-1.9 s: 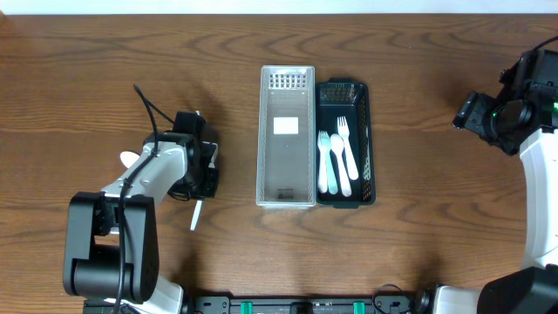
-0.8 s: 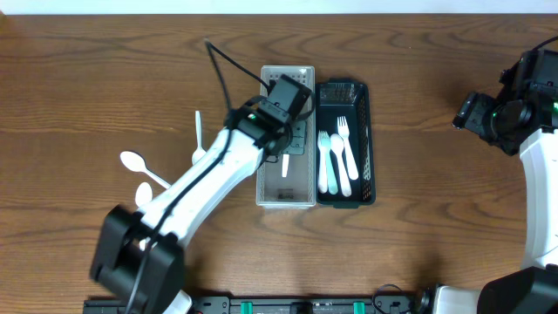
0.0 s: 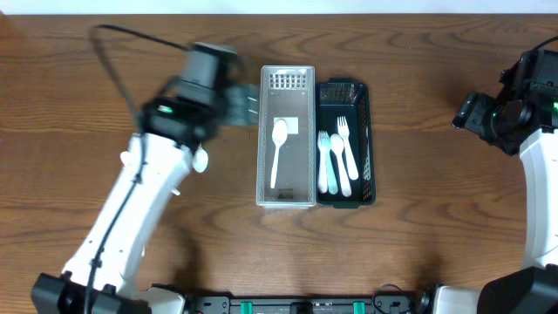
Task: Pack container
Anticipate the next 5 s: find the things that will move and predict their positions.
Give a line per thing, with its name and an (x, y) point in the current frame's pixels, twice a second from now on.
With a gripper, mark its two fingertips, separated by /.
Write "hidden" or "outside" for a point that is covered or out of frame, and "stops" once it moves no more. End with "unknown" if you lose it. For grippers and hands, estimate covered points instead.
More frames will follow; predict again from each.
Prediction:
white plastic spoon: (199, 142) (199, 142) (199, 142) (199, 143) (205, 143) (239, 138) (272, 133) (290, 157) stops
robot's left gripper: (195, 98)/(240, 95) (158, 120)/(199, 110) (174, 147)/(211, 142) (189, 151)/(208, 149) (198, 146)/(199, 146) (207, 140)/(208, 140) (276, 127)/(277, 127) (282, 149)/(297, 152) (219, 122)/(266, 123) (111, 153)/(148, 124) (133, 180)/(163, 152)
robot's right gripper: (458, 115)/(494, 132) (458, 115)/(494, 132) (458, 115)/(494, 132) (458, 115)/(494, 132) (458, 115)/(494, 133) (458, 115)/(494, 133) (458, 115)/(494, 132) (457, 114)/(492, 132) (456, 116)/(492, 132) (454, 122)/(491, 138) (452, 128)/(489, 144)

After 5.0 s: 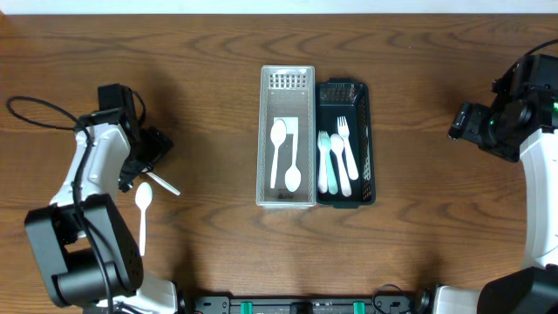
white plastic spoon: (150, 173) (150, 173) (150, 173) (150, 173) (152, 172) (169, 159) (241, 139) (285, 163) stops
robot's left gripper: (133, 180)/(163, 152) (137, 183)/(165, 155) (140, 185)/(168, 158) (143, 182)/(166, 158) (151, 171)/(157, 165) (154, 161)/(155, 160) (245, 129)/(246, 130) (289, 155)/(292, 156) (268, 141)/(294, 154) (110, 202)/(138, 155) (129, 235)/(116, 187)
robot's right gripper: (452, 128)/(489, 144) (451, 132)/(488, 148) (450, 135)/(488, 151) (450, 136)/(488, 151) (450, 136)/(488, 152) (451, 137)/(490, 152) (449, 136)/(488, 152) stops

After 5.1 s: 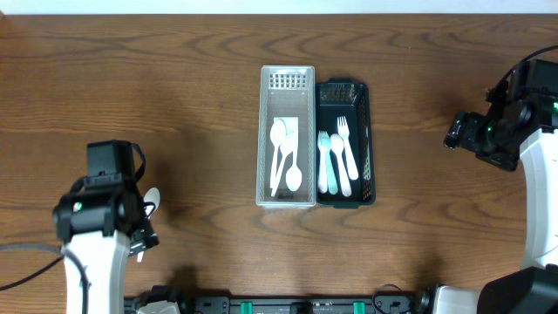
white plastic spoon: (146, 224) (146, 224) (146, 224) (146, 224) (146, 224) (145, 223) (147, 222) (149, 202) (153, 173) hidden hidden
robot's left gripper: (139, 236)/(124, 192) (157, 240)/(133, 207) (158, 250)/(134, 222) (150, 248)/(137, 234) (147, 243)/(137, 231) (148, 229)/(140, 219) (147, 224)/(145, 221) (146, 213)/(146, 212) (180, 114)/(181, 114) (281, 108)/(282, 108) (285, 124)/(300, 132)
robot's right gripper: (446, 139)/(484, 155) (444, 147)/(483, 163) (443, 150)/(483, 166) (443, 152)/(482, 168) (443, 151)/(483, 168) (443, 151)/(482, 168) (443, 151)/(483, 168) (443, 150)/(483, 166) (444, 146)/(483, 163) (445, 140)/(484, 157) (445, 140)/(485, 157)

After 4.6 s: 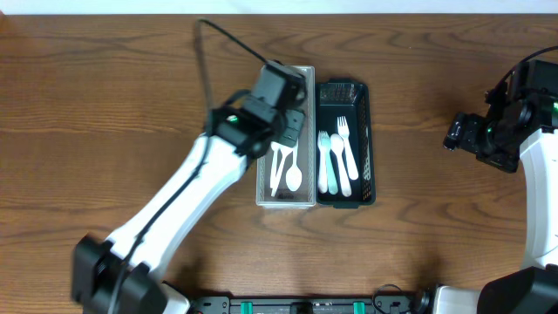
robot's left gripper: (289, 116)/(289, 117) (281, 121)/(297, 129) (171, 72)/(205, 70) (131, 96)/(177, 85) (146, 118)/(198, 113) (146, 209)/(194, 207) (144, 223)/(192, 223) stops
robot's right gripper: (445, 140)/(484, 157) (445, 140)/(484, 157) (412, 97)/(457, 106) (400, 88)/(445, 95) (416, 144)/(463, 155) (425, 188)/(473, 202) (425, 188)/(473, 202) (428, 195)/(477, 210) (429, 163)/(477, 171) (403, 175)/(454, 168) (400, 180)/(449, 171)

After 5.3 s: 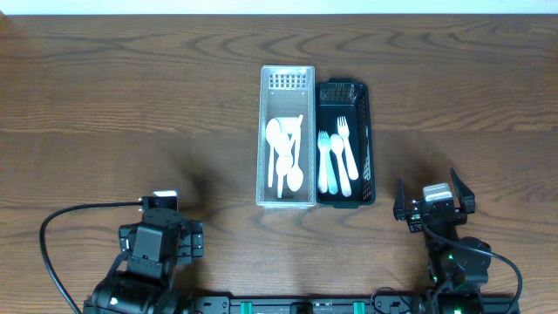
robot's left gripper: (144, 223)/(192, 223) (144, 223)/(192, 223) (144, 223)/(192, 223) (136, 226)/(184, 221) (121, 187)/(168, 174) (140, 179)/(186, 174) stops
robot's right gripper: (400, 180)/(449, 171) (418, 172)/(468, 175) (426, 171)/(474, 180) stops

